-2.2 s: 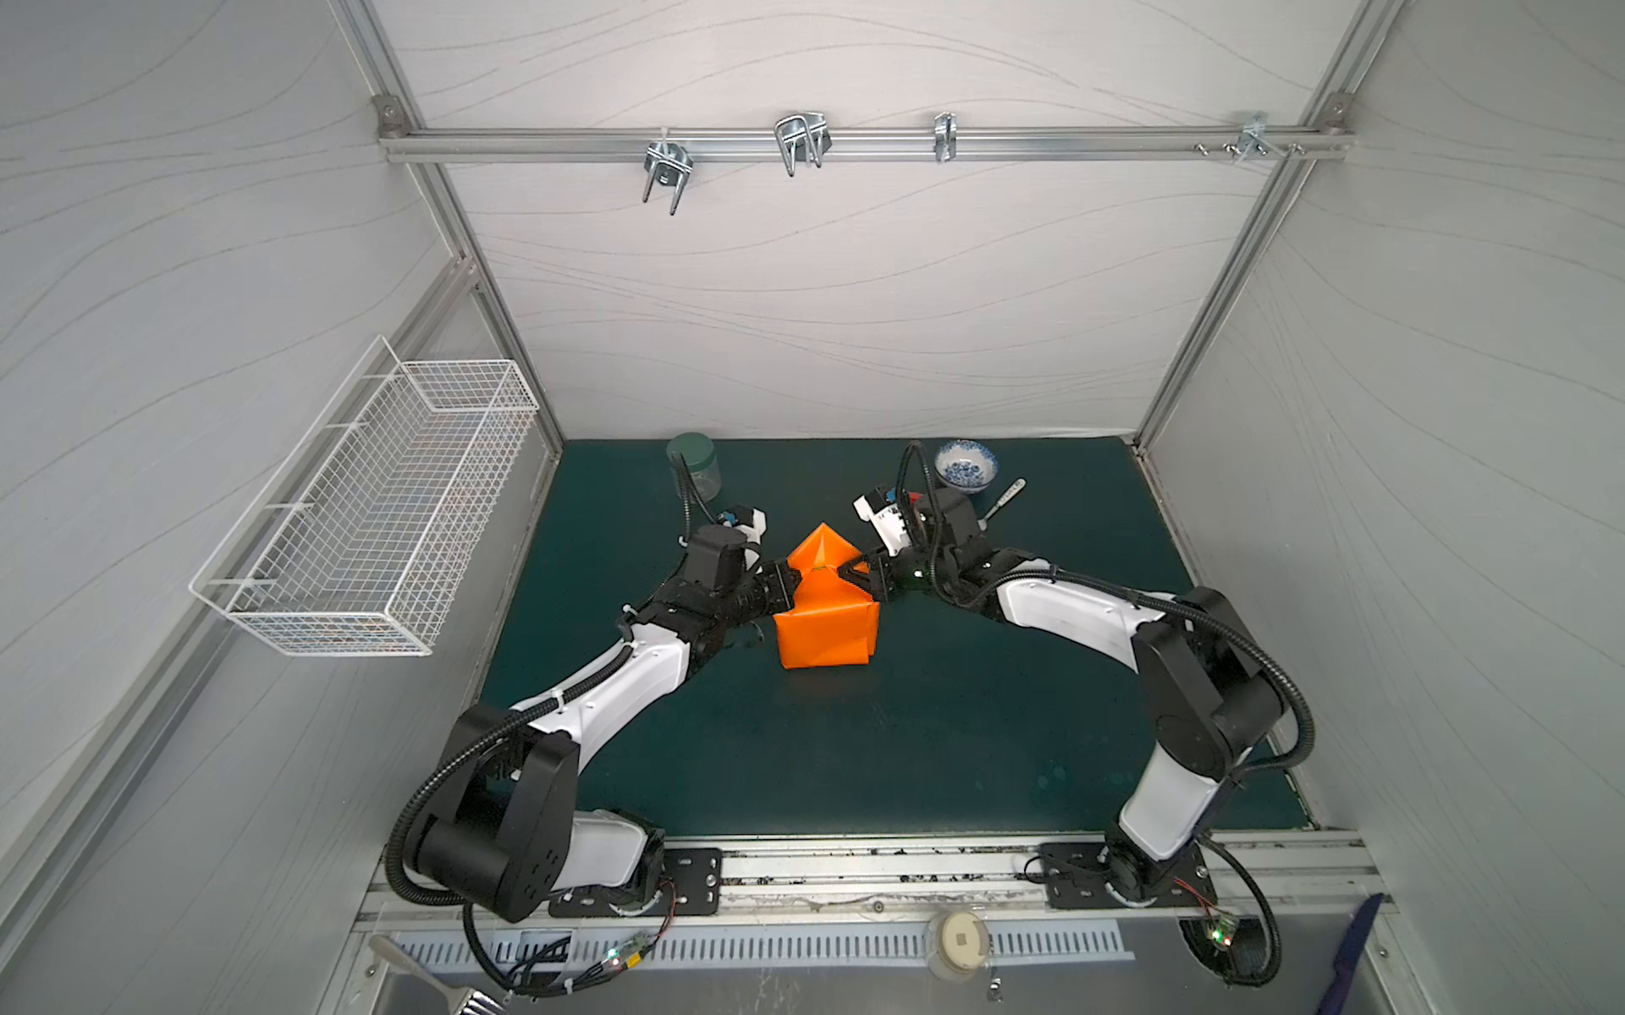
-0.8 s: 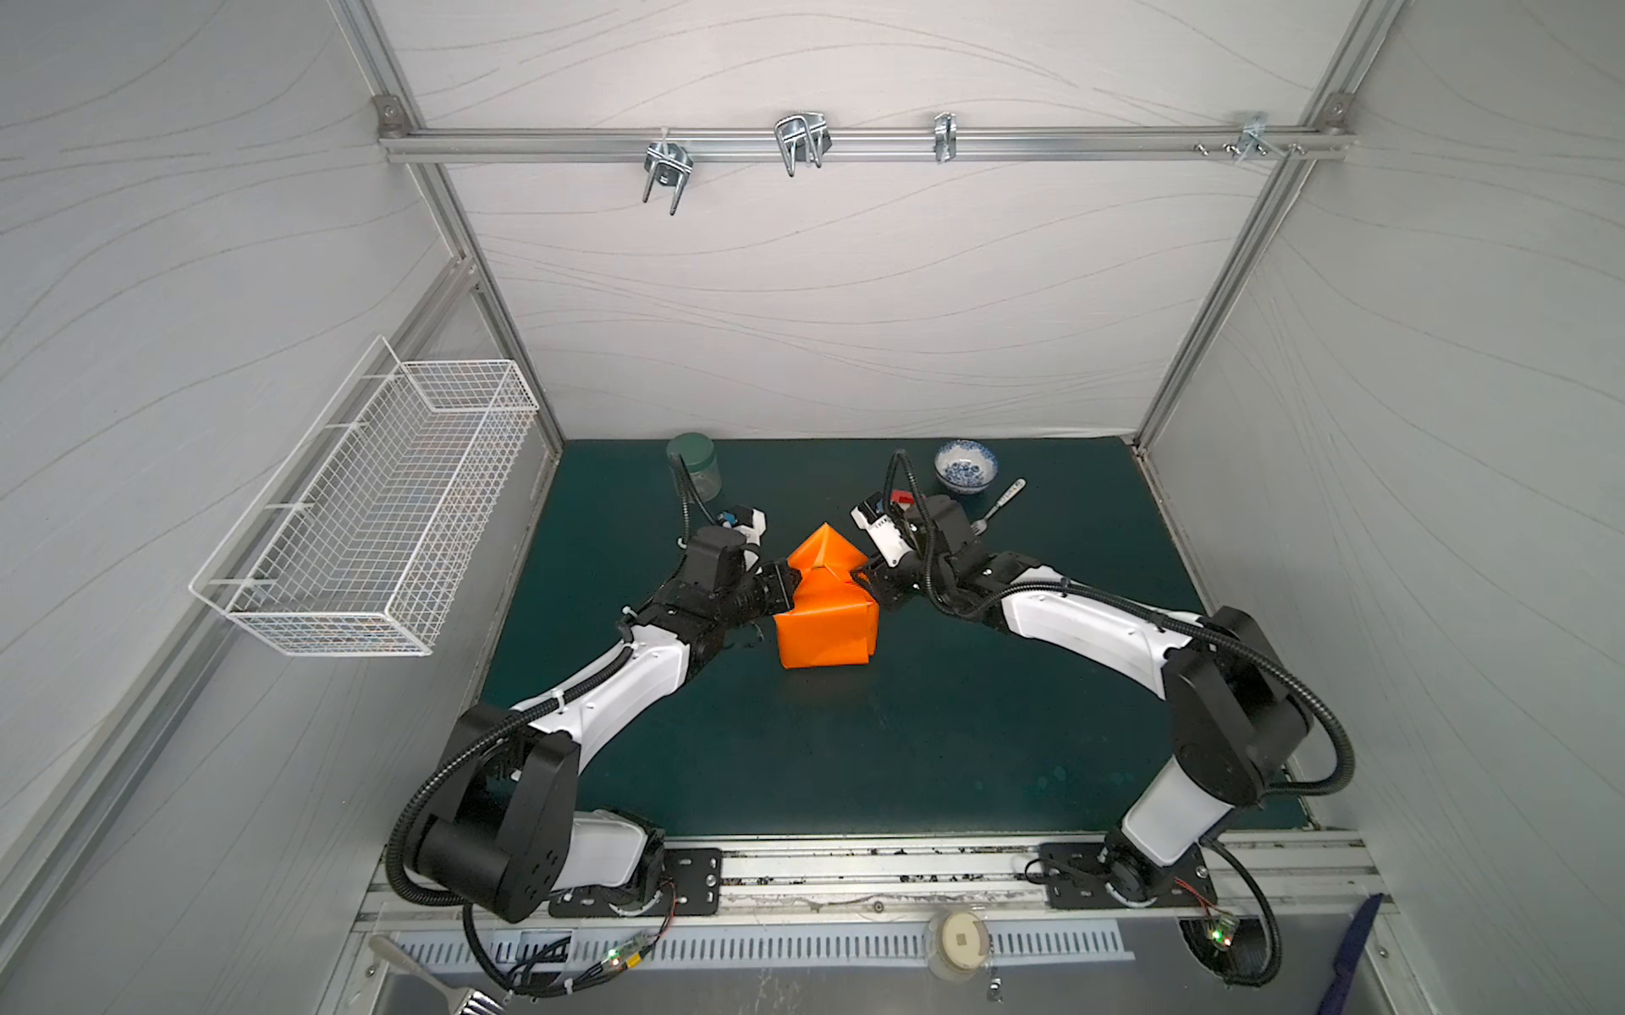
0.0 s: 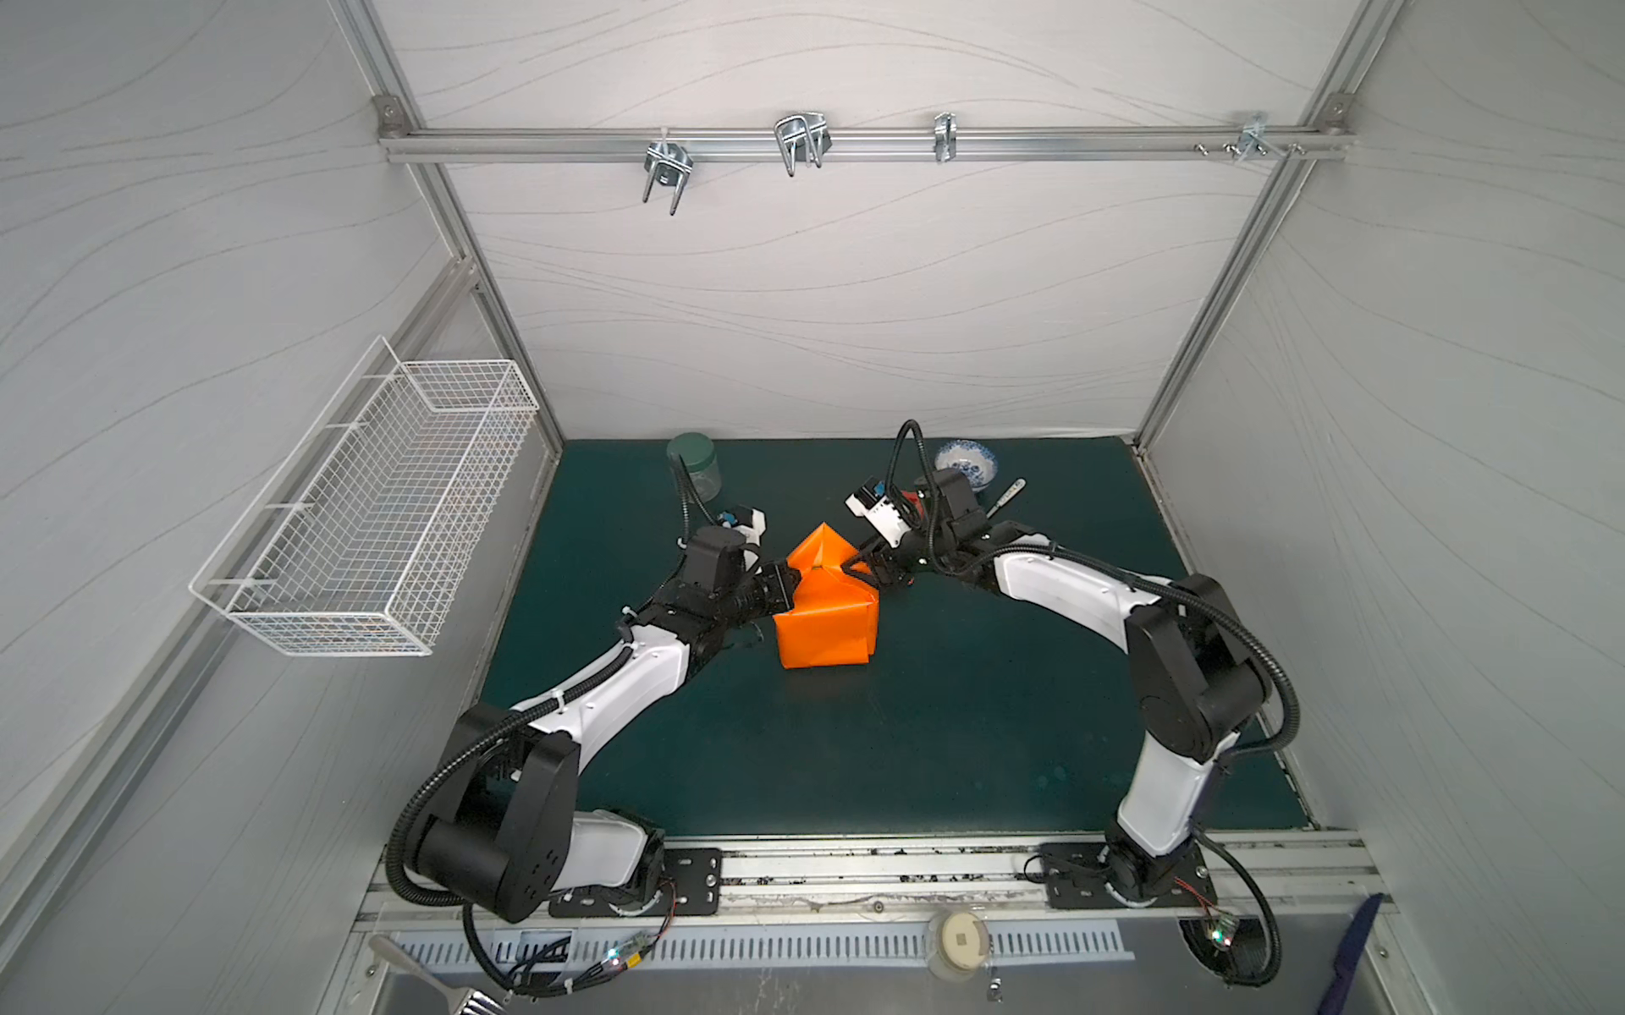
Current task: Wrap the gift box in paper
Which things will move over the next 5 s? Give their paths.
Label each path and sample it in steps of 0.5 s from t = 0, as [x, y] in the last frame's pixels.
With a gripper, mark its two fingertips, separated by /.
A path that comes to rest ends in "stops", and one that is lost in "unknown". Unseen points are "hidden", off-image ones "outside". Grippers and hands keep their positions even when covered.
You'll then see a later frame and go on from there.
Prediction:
left gripper: [800, 579]/[790, 604] [810, 573]/[795, 601] [784, 558]/[774, 589] [770, 559]/[762, 583] [776, 564]/[768, 581] [796, 568]/[787, 580] [799, 568]/[792, 577] [805, 566]/[797, 574] [815, 566]/[807, 573] stops

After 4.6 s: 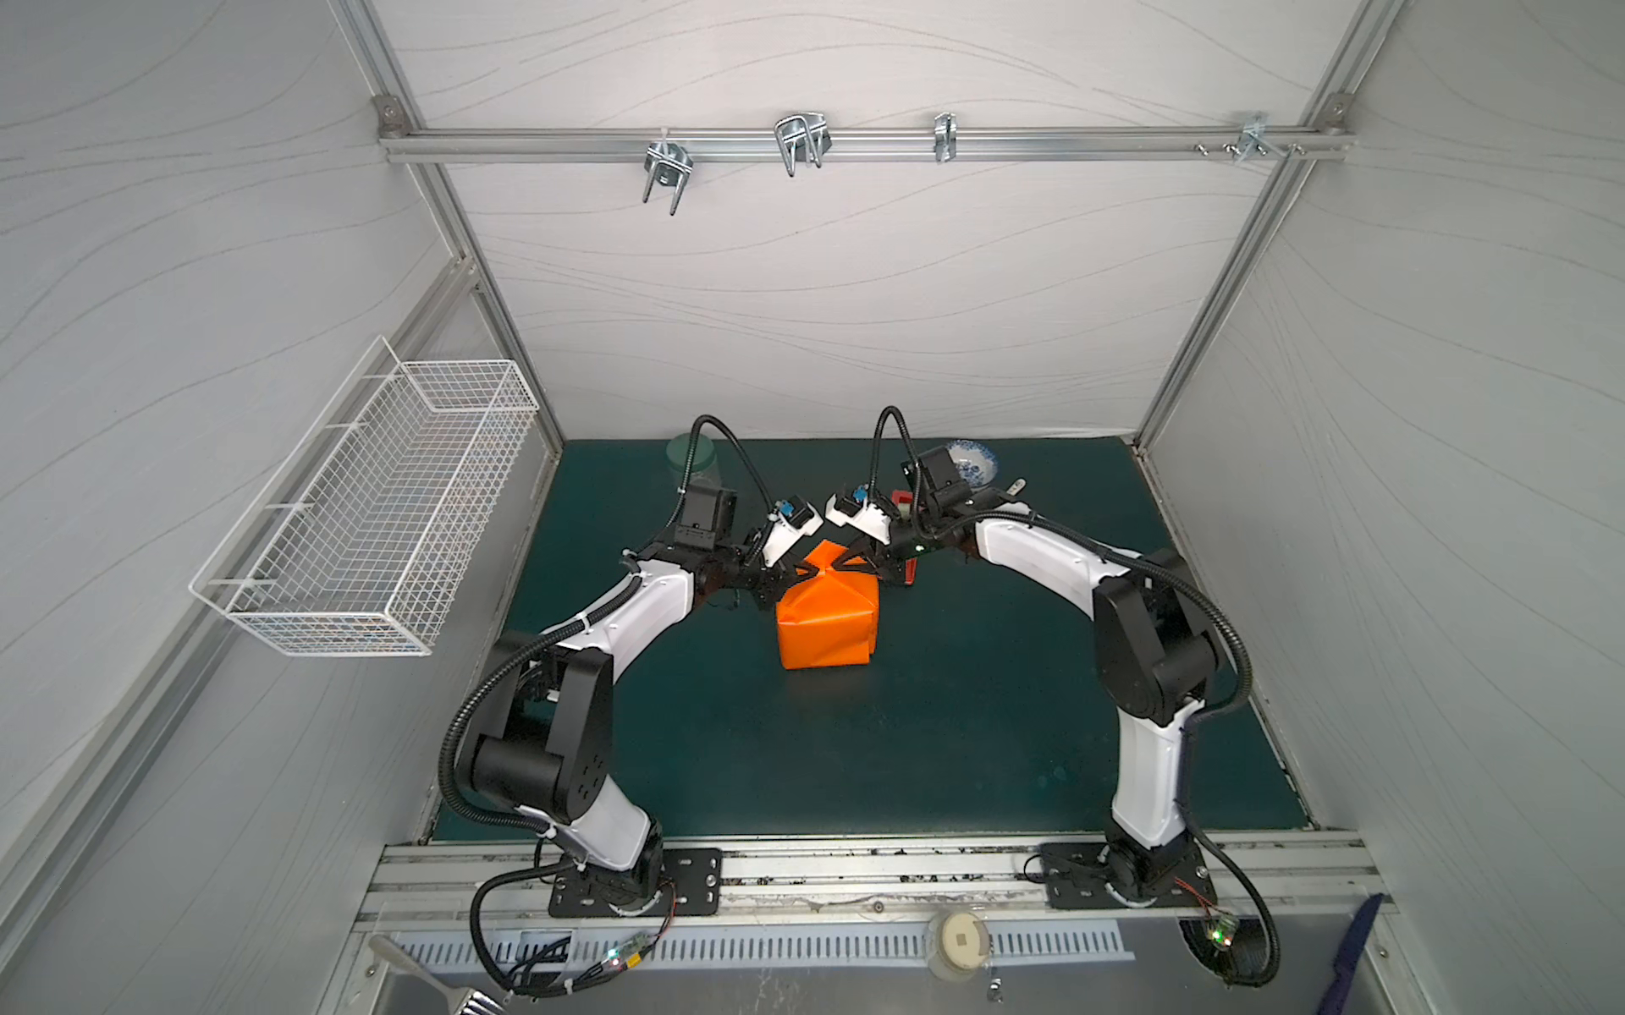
left gripper: [818, 571]/[810, 579] [819, 576]/[810, 583] [820, 580]/[810, 587] [820, 587]/[811, 594] [823, 604]/[815, 609] [810, 589]/[800, 601] [816, 572]/[808, 587] [816, 583]/[810, 596] [815, 588]/[810, 601] [818, 596]/[811, 606] [820, 604]/[812, 612]
right gripper: [833, 563]/[840, 571] [861, 547]/[867, 561] [862, 537]/[868, 551] [843, 554]/[851, 565] [840, 576]/[848, 586] [840, 579]/[851, 591] [843, 579]/[853, 591] [843, 579]/[853, 591] [839, 583]/[849, 595] [839, 590]/[849, 603] [844, 596]/[854, 608]

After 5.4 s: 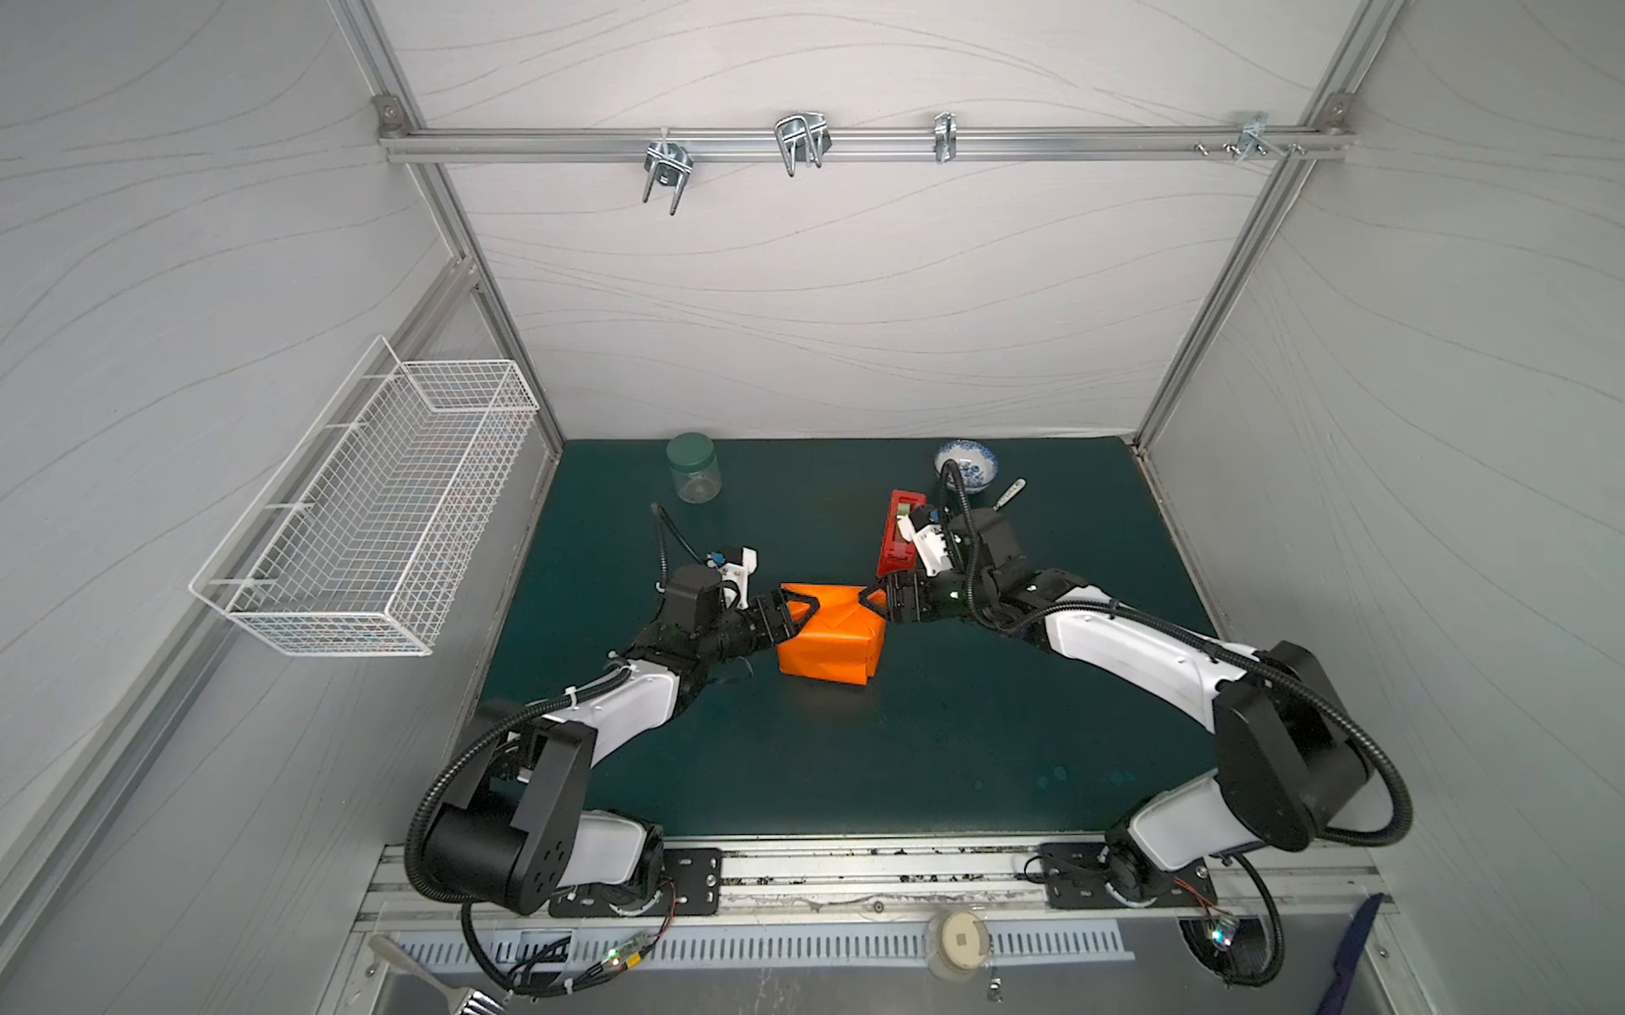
piece of clear tape: hidden [899, 540] [899, 540] [899, 540] [899, 540] [899, 540] [894, 553] [889, 566] [884, 579] [897, 592] [858, 598]
right gripper: [858, 596]/[868, 606] [885, 567]/[892, 578] [890, 547]/[896, 556] [894, 536]/[899, 543] [894, 537]/[899, 545] [894, 538]/[899, 546] [889, 551]/[895, 558] [884, 565]/[890, 571] [878, 579]/[886, 584] [897, 590]/[904, 595] [855, 595]/[863, 600]

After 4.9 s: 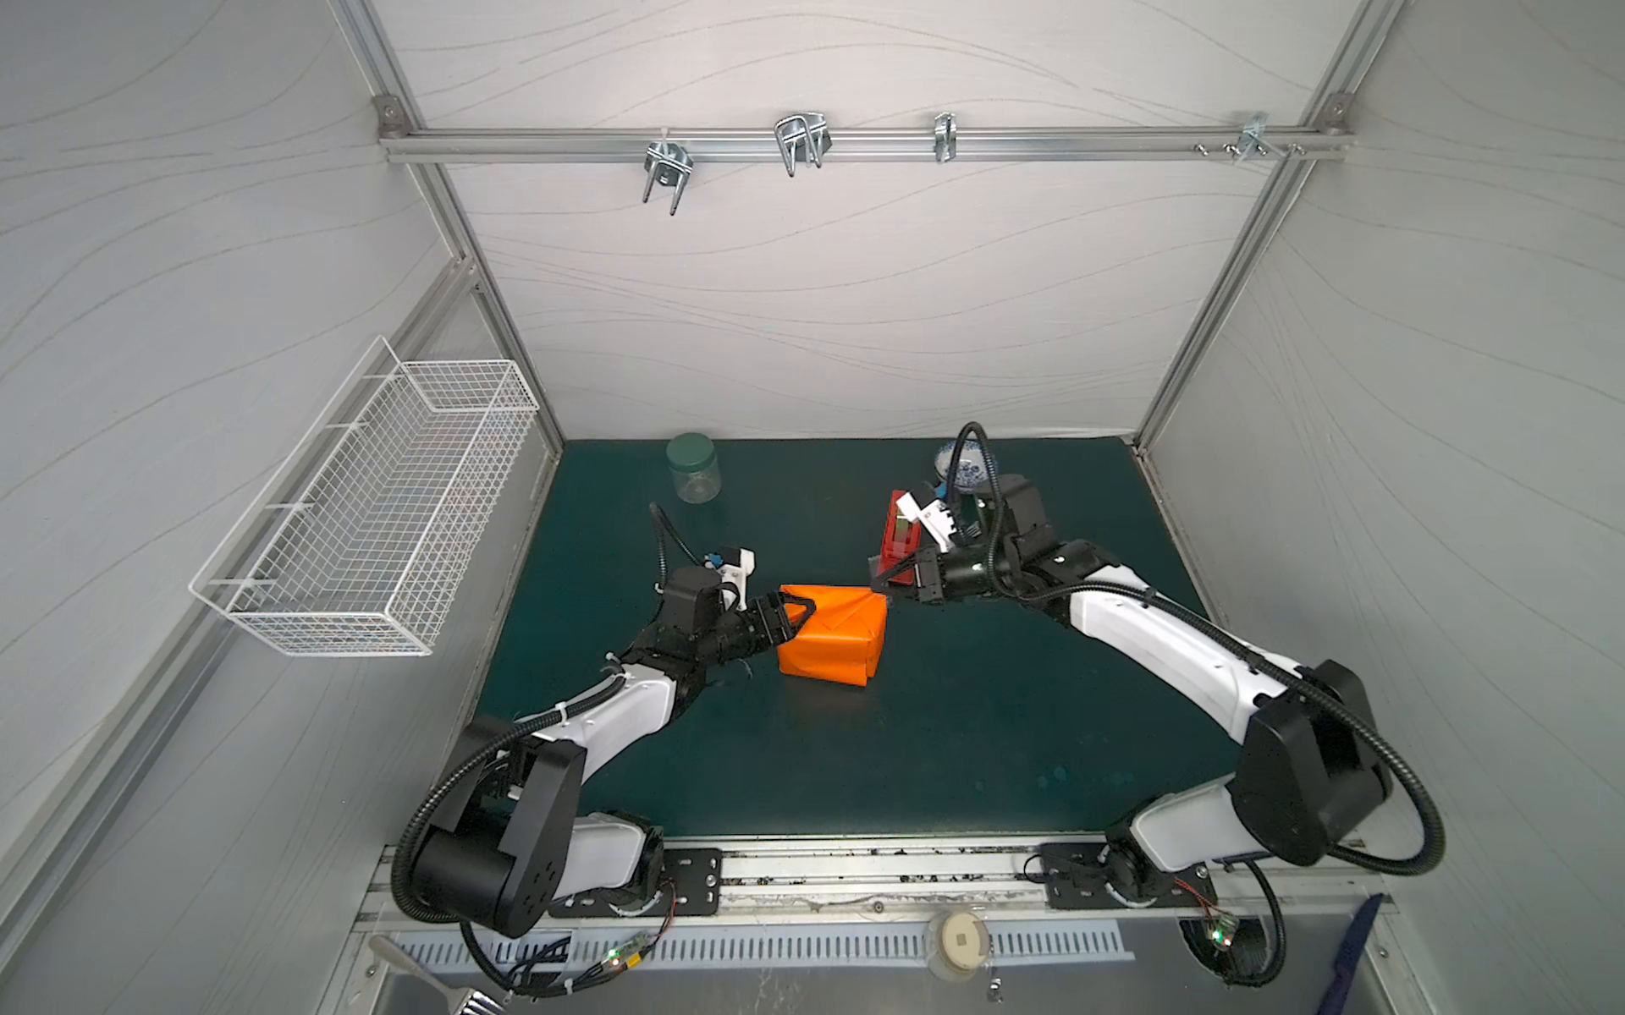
piece of clear tape: [871, 586] [824, 629] [828, 628] [831, 633] stops
right gripper: [868, 584]/[876, 589] [821, 626]/[829, 631] [826, 626]/[834, 631] stops

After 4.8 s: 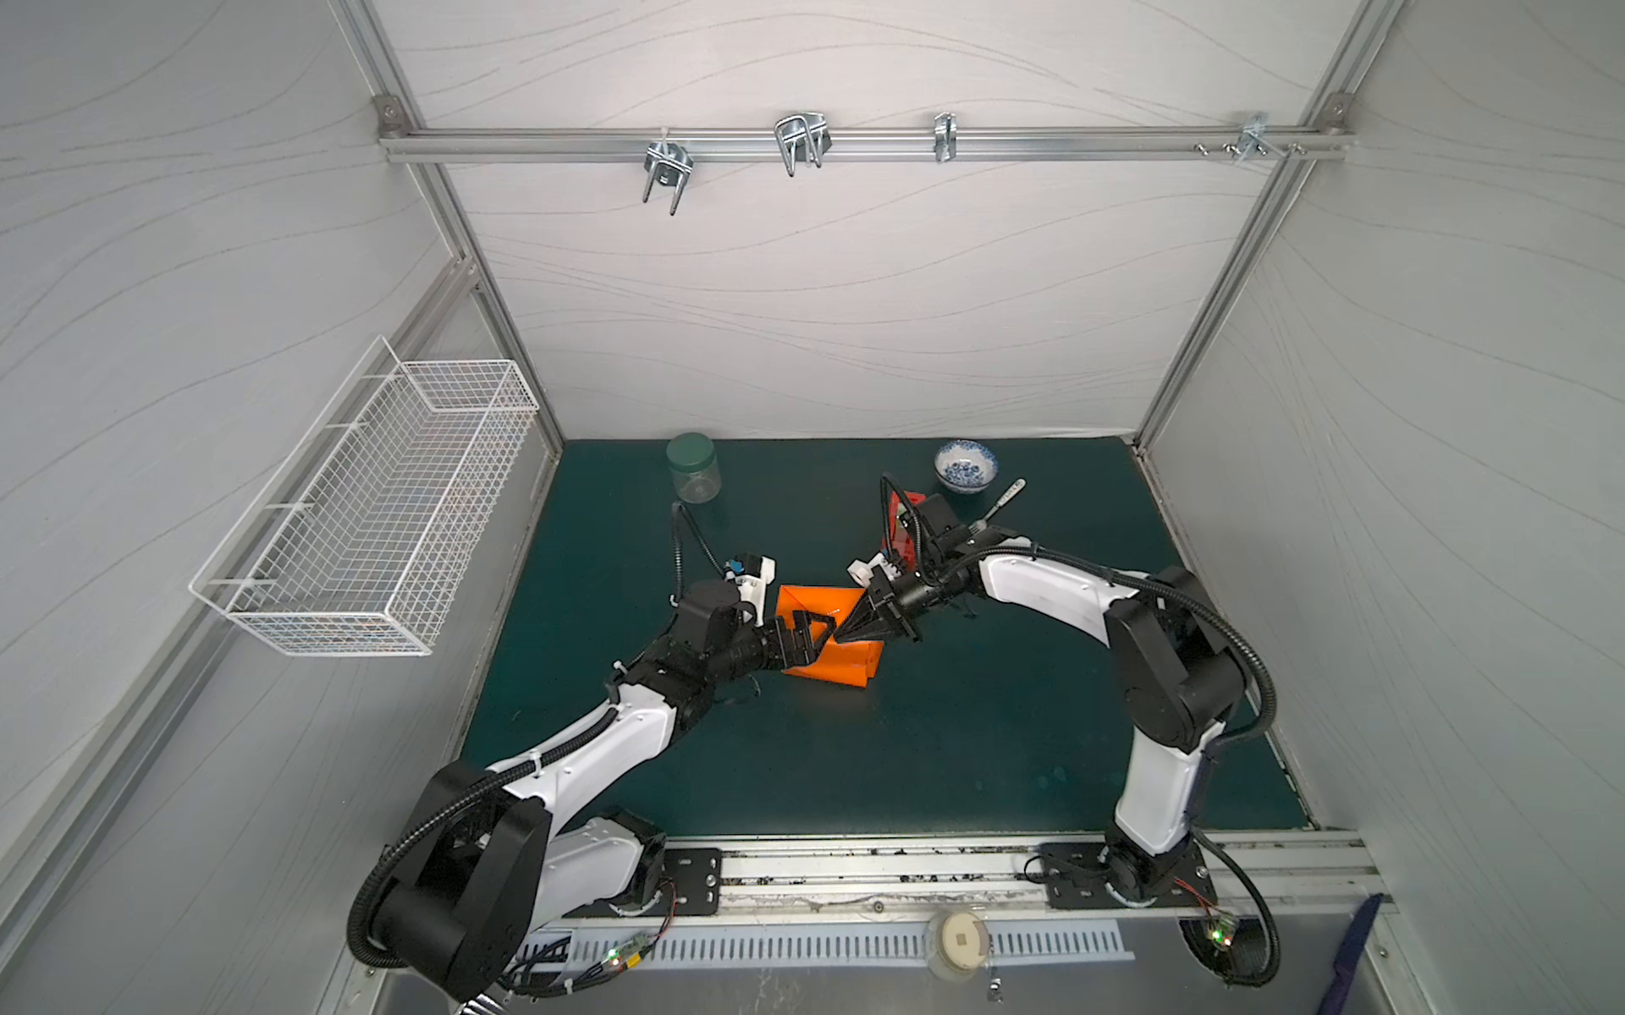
right gripper: [833, 637]/[840, 642] [833, 635]/[840, 640] [834, 633]/[842, 638] [837, 629]/[844, 636] [839, 626]/[847, 633] [846, 632]/[856, 639] [848, 645]/[858, 651] [852, 645]/[862, 650] [877, 653]/[887, 662] [867, 653]/[879, 665] [836, 625]/[849, 638]

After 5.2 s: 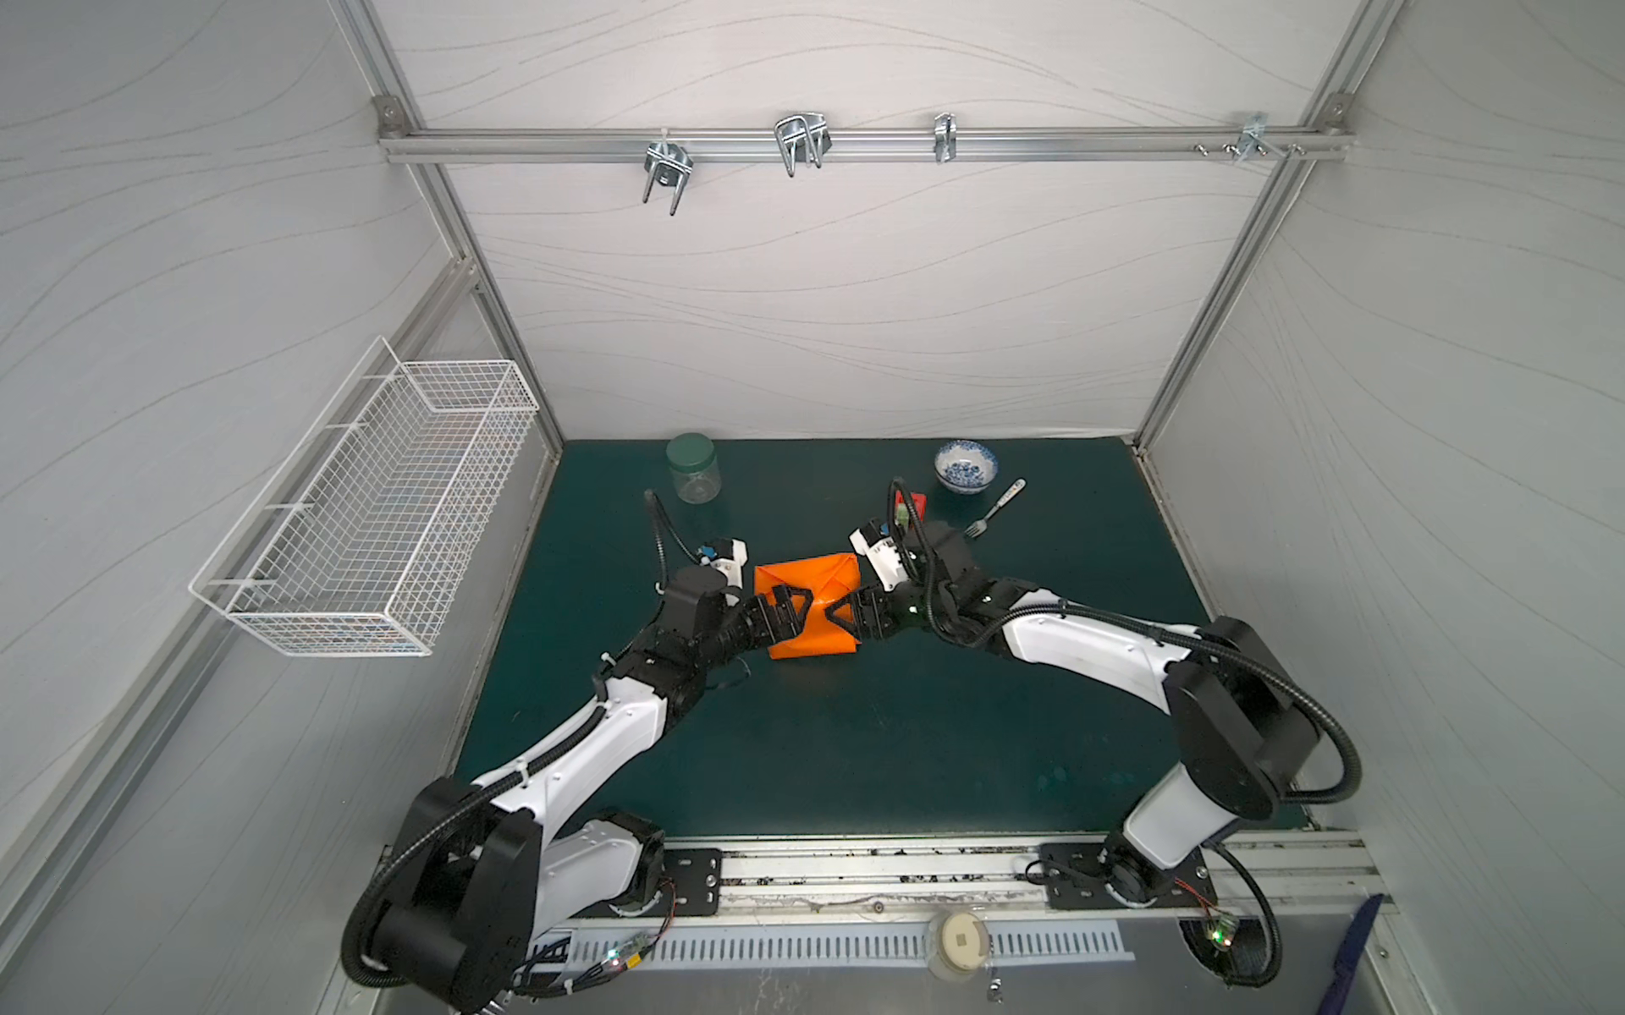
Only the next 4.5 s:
gift box in orange wrapping paper: [810, 606] [805, 561] [805, 551] [806, 555] [811, 584] [820, 619] stops
left gripper: [812, 594]/[802, 619] [795, 530]/[782, 548] [782, 530]/[772, 548] [795, 535]/[783, 551] [803, 560]/[791, 578] [811, 588]/[799, 606] [787, 571]/[782, 594] [714, 561]/[720, 597] [690, 583]/[698, 608] [698, 579]/[706, 606]
right gripper: [825, 612]/[838, 624] [818, 543]/[830, 556] [823, 533]/[835, 543] [826, 538]/[837, 548] [829, 564]/[841, 575] [831, 589]/[845, 600] [879, 565]/[889, 583] [983, 555]/[984, 586] [1024, 579]/[1022, 603] [1028, 571]/[1026, 599]

